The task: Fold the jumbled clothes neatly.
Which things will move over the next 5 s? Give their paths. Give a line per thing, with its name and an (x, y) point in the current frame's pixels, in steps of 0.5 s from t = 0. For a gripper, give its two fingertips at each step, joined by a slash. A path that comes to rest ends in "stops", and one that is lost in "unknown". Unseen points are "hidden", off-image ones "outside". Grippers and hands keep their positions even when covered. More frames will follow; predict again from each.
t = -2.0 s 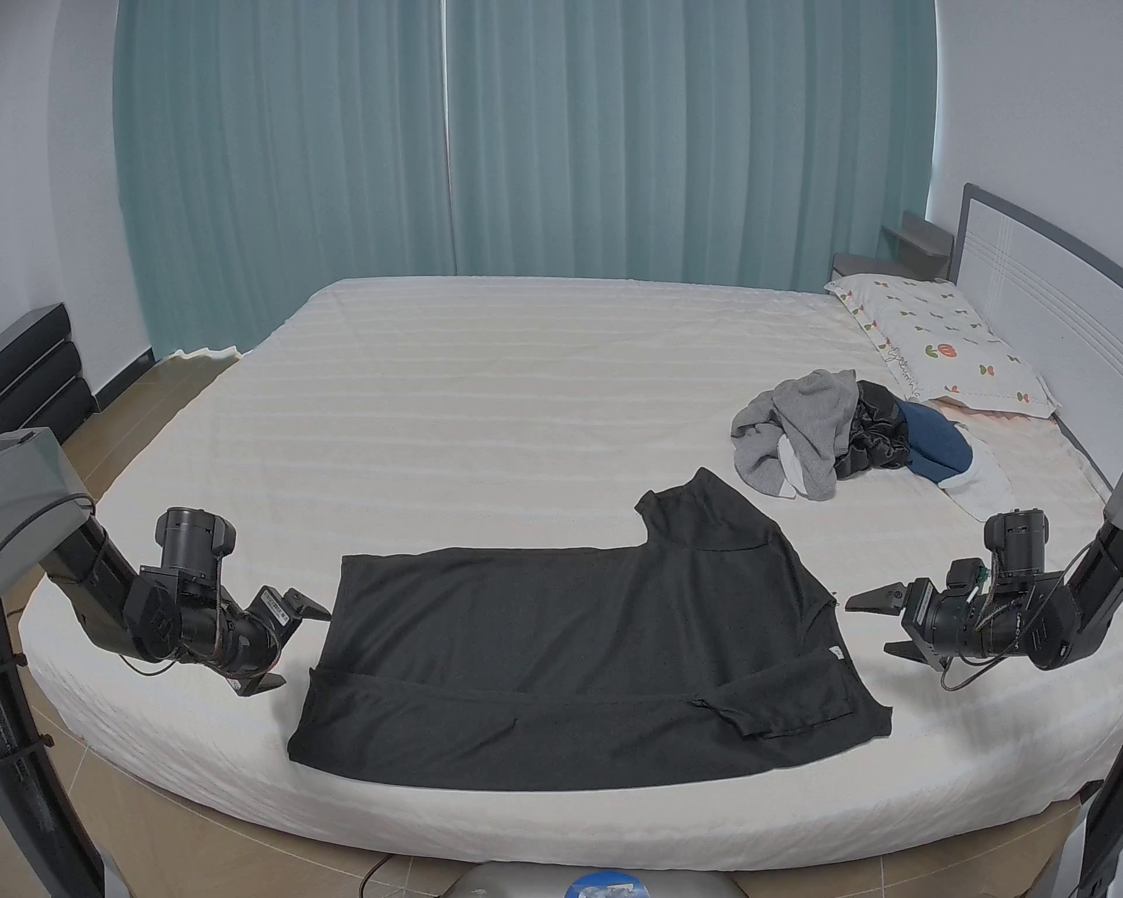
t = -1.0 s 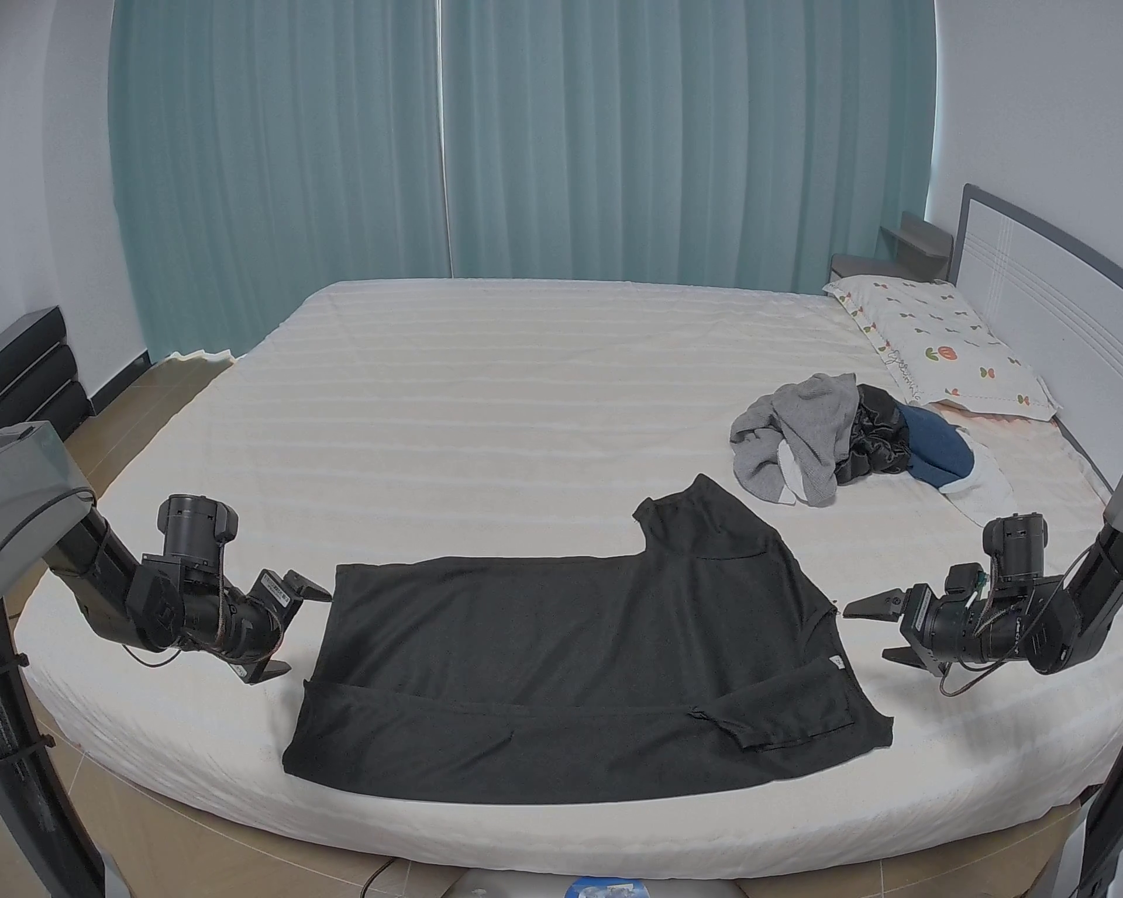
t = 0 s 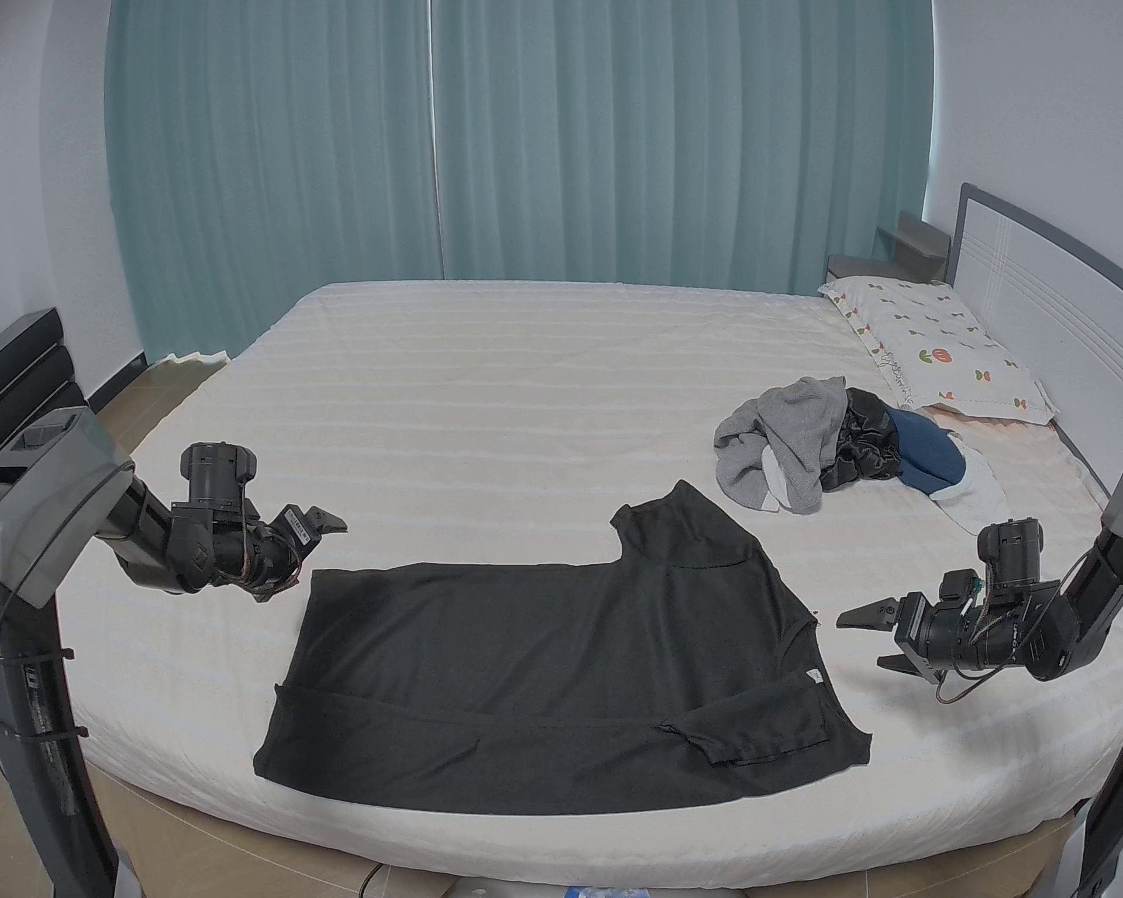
robot's left gripper: (298, 576)/(345, 527) (311, 565)/(354, 523) (308, 584)/(350, 541) (321, 568)/(339, 550) (319, 557)/(321, 555) (302, 551)/(304, 548) (300, 556)/(302, 554) (299, 555)/(301, 552) (290, 534)/(292, 532) (299, 538)/(306, 528) (309, 575)/(348, 530)
robot's right gripper: (841, 614)/(880, 654) (838, 614)/(877, 652) (838, 613)/(877, 652) (831, 606)/(871, 644) (793, 546)/(841, 580) (745, 513)/(799, 537) (723, 516)/(777, 536) (751, 523)/(754, 524) (766, 494)/(769, 496) (772, 507)/(775, 508) (768, 513)/(770, 515)

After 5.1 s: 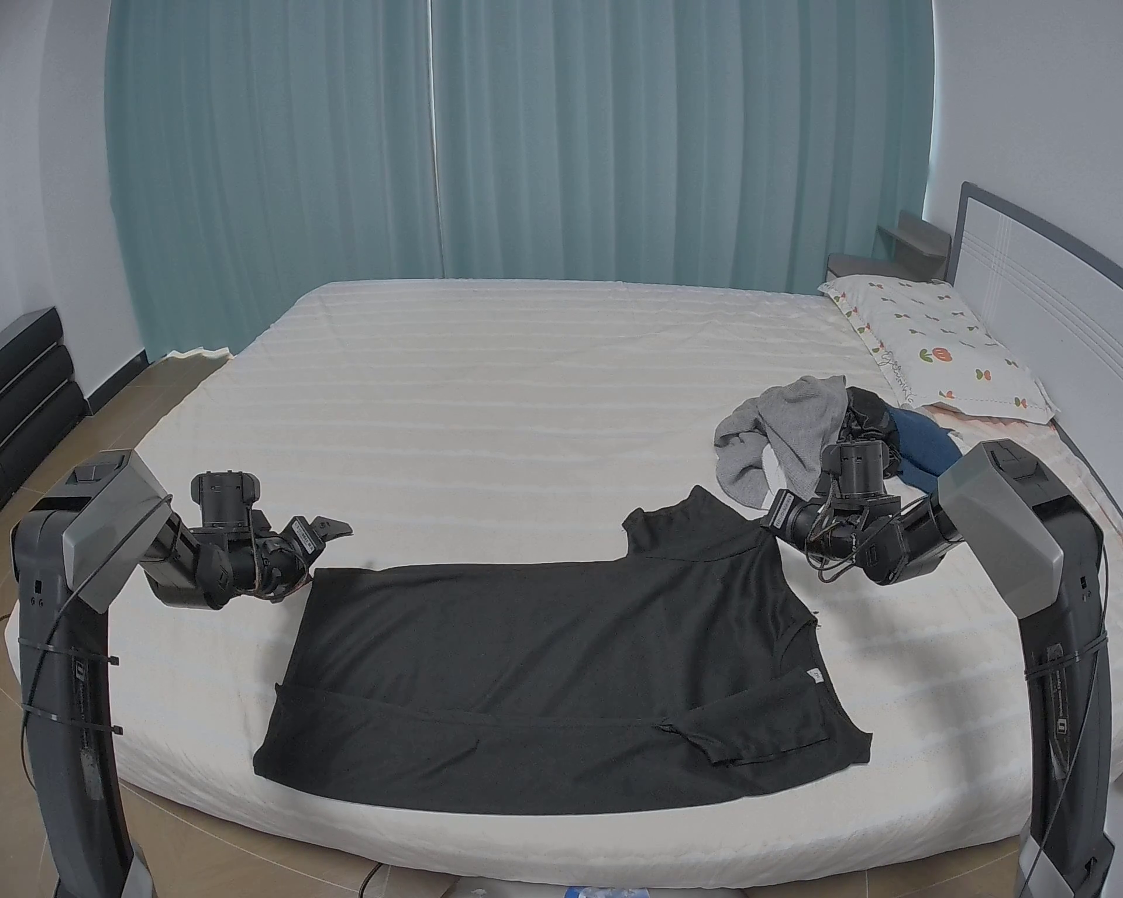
robot's left gripper: (311, 577)/(350, 533) (330, 564)/(335, 558) (312, 552)/(314, 549) (297, 532)/(299, 529) (287, 518)/(289, 515) (283, 518)/(285, 516) (281, 535)/(283, 533) (280, 549)/(283, 546) (281, 526)/(283, 523) (283, 540)/(286, 537) (275, 570)/(278, 568)
robot's right gripper: (767, 513)/(770, 515) (763, 512)/(765, 514) (768, 508)/(771, 509) (774, 496)/(777, 498) (776, 490)/(779, 492) (784, 497)/(786, 498) (793, 512)/(796, 513) (796, 530)/(798, 531) (788, 506)/(791, 507) (792, 511)/(794, 513) (810, 544)/(813, 545)

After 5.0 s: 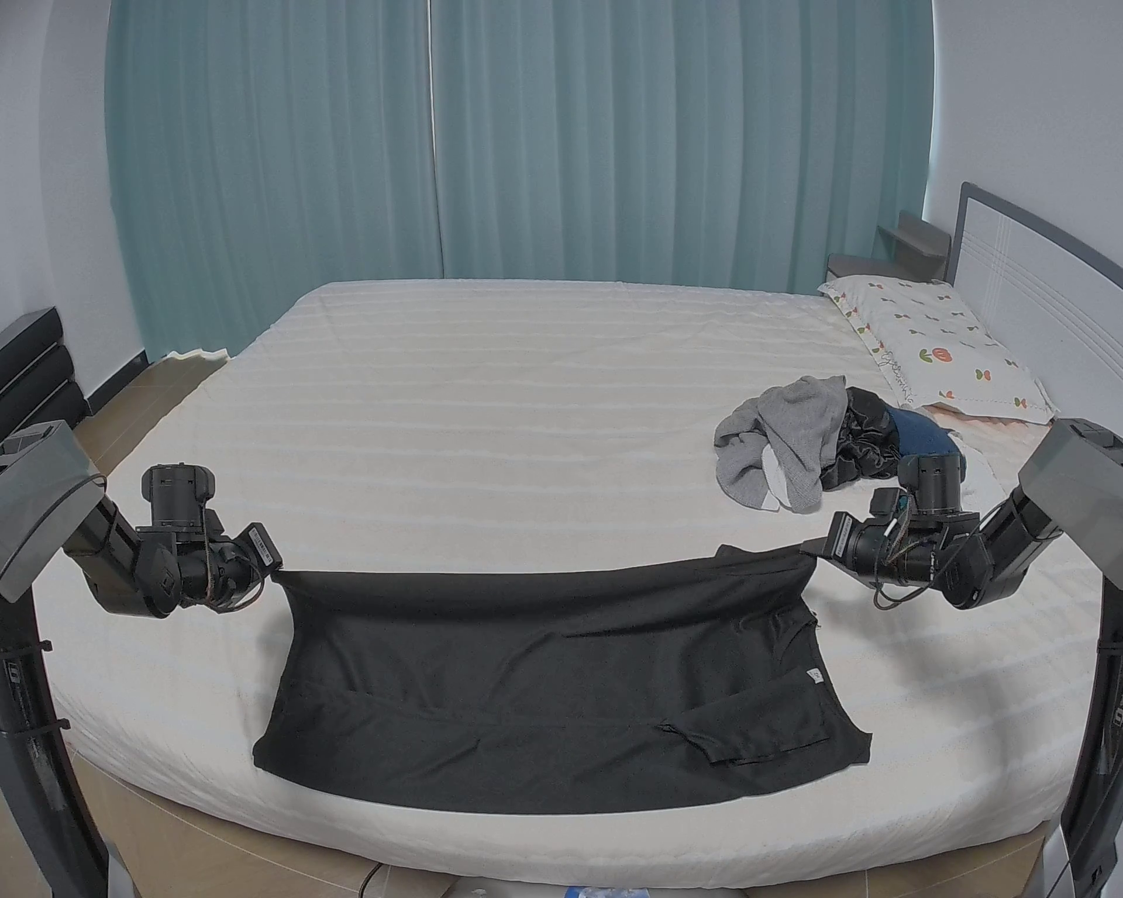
black T-shirt: (558, 682) (561, 701) stops
robot's left gripper: (275, 570)/(278, 568) (271, 634)/(275, 632) (274, 675)/(277, 674) (247, 691)/(307, 671) (260, 658)/(308, 614) (293, 644)/(315, 622) (288, 610)/(290, 607) (286, 610)/(288, 607) (282, 608)/(289, 596) (267, 661)/(301, 602) (284, 656)/(303, 629)
robot's right gripper: (810, 544)/(813, 545) (827, 609)/(830, 609) (820, 635)/(823, 635) (798, 631)/(849, 637) (801, 579)/(844, 615) (792, 567)/(828, 612) (799, 590)/(808, 602) (807, 592)/(810, 594) (803, 586)/(816, 602) (803, 562)/(841, 609) (805, 589)/(845, 639)

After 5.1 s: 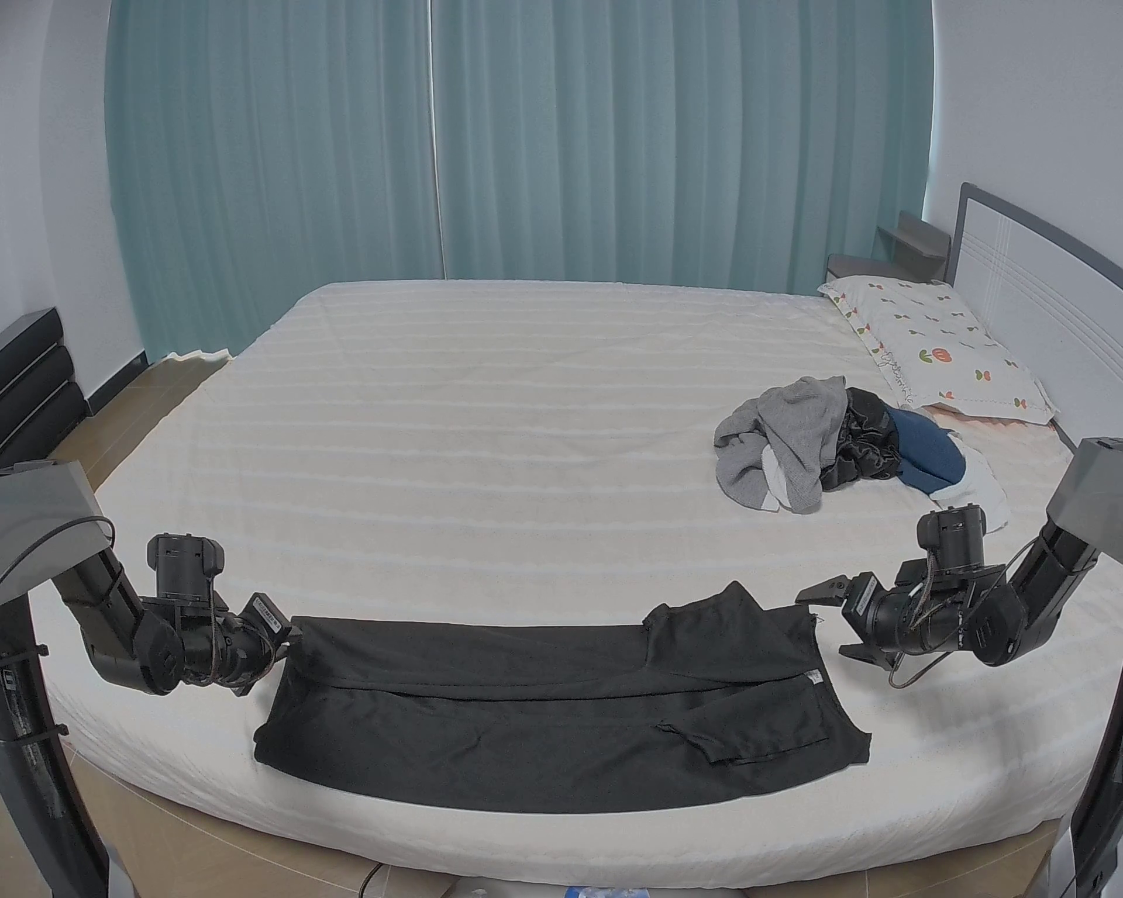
robot's left gripper: (290, 648)/(296, 640) (282, 636)/(284, 632) (280, 635)/(283, 632) (276, 609)/(278, 605) (261, 572)/(262, 569) (273, 622)/(304, 575) (293, 605)/(340, 566) (316, 619)/(340, 603) (302, 614)/(305, 612) (283, 629)/(287, 627) (285, 617)/(334, 580)
robot's right gripper: (798, 594)/(840, 642) (781, 612)/(827, 658) (789, 630)/(802, 642) (800, 600)/(802, 603) (808, 571)/(810, 574) (806, 608)/(808, 611) (800, 618)/(802, 621) stops

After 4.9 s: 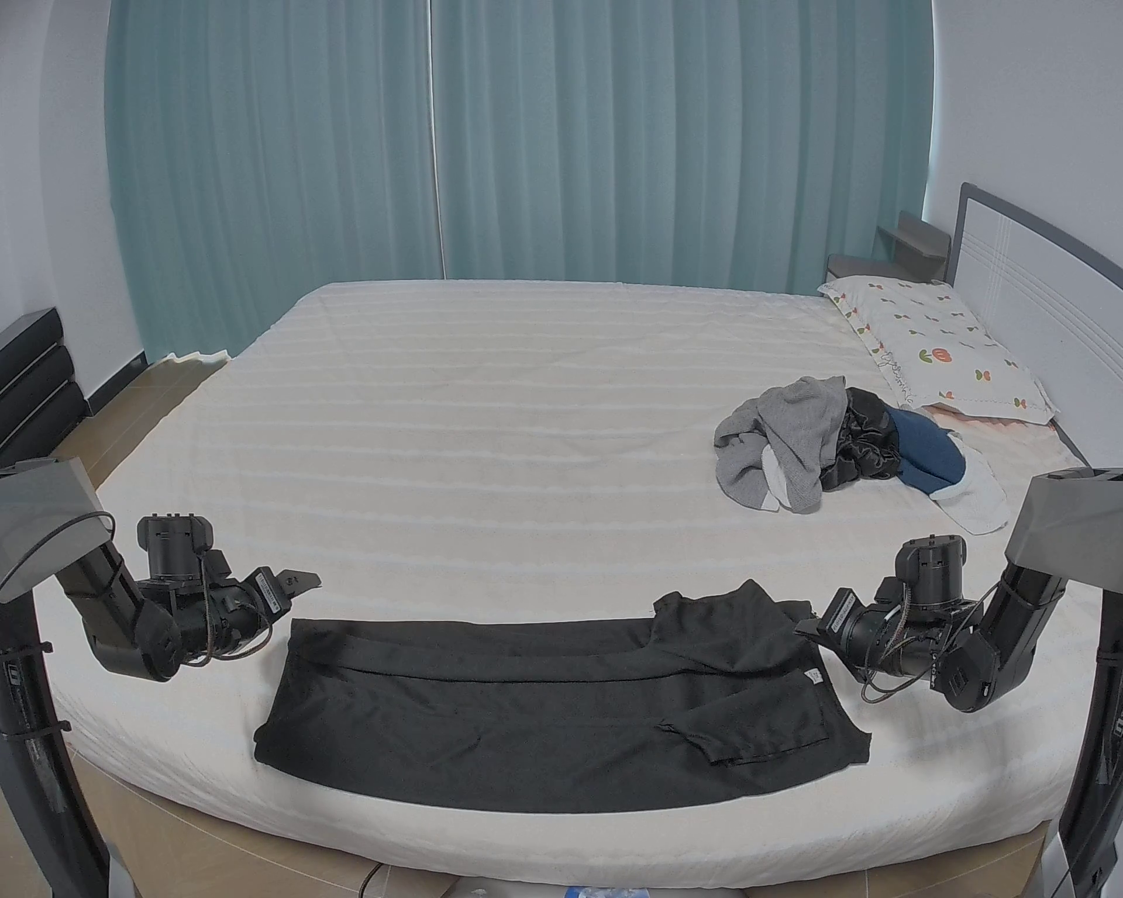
robot's left gripper: (275, 619)/(324, 581) (303, 623)/(355, 591) (314, 625)/(317, 623) (287, 642)/(290, 640) (280, 671)/(283, 670) (266, 656)/(269, 654) (261, 633)/(264, 631) (264, 663)/(267, 662) (239, 670)/(291, 640) (269, 642)/(315, 603) (296, 613)/(298, 611)
robot's right gripper: (800, 620)/(802, 623) (800, 621)/(802, 624) (800, 622)/(802, 624) (800, 625)/(802, 627) (801, 633)/(804, 635) (809, 632)/(811, 634) (819, 626)/(822, 627) (816, 664)/(821, 666) (805, 627)/(854, 654) (810, 597)/(853, 635) (802, 586)/(844, 624)

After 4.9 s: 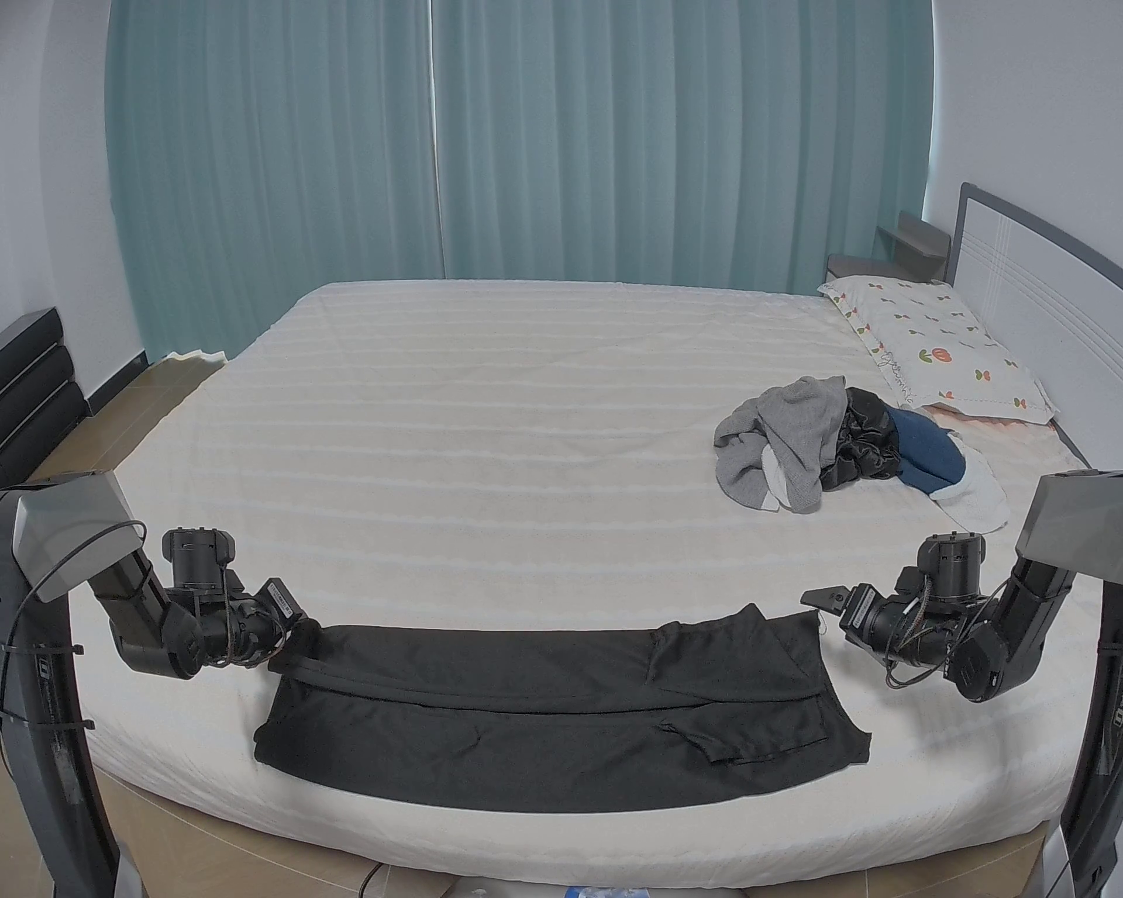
black T-shirt: (560, 710) (559, 709) (558, 708) (559, 708) (560, 709) (560, 709) (560, 709) (560, 709) (559, 698) (558, 684) (558, 675)
robot's left gripper: (301, 617)/(303, 615) (290, 608)/(292, 605) (290, 609)/(292, 606) (288, 614)/(295, 604) (268, 650)/(304, 596) (277, 670)/(312, 623) (281, 633)/(284, 630) (283, 625)/(286, 622) (280, 607)/(283, 604) (270, 543)/(272, 540) (272, 606)/(274, 603)
robot's right gripper: (806, 588)/(848, 626) (789, 589)/(828, 625) (808, 596)/(811, 599) (814, 588)/(819, 593) (810, 563)/(846, 610) (814, 580)/(854, 630) (789, 604)/(835, 653) (771, 620)/(813, 660) (790, 618)/(793, 620) (785, 513)/(788, 516) (803, 573)/(805, 575)

